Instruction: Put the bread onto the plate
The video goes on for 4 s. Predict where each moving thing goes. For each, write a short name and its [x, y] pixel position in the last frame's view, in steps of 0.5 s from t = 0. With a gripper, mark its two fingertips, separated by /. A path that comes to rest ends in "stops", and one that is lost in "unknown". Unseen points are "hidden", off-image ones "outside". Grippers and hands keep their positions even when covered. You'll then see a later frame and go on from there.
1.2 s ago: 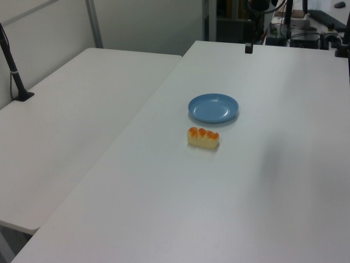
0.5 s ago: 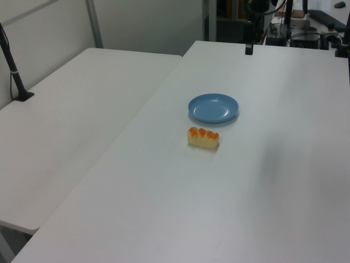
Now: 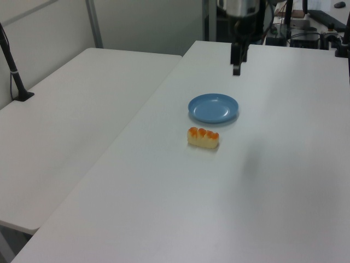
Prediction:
golden bread loaf: [203, 138] [203, 138] [203, 138] [201, 137] [201, 124] [209, 101] [216, 97] [218, 107] [218, 107]
gripper: [243, 63]/[237, 75] [216, 112]/[211, 126] [209, 130]/[204, 145] [205, 137]/[203, 141] [202, 124]/[202, 126] [214, 97]/[213, 98] [217, 91]/[217, 92] [218, 96]/[217, 104] [220, 69]/[215, 83]

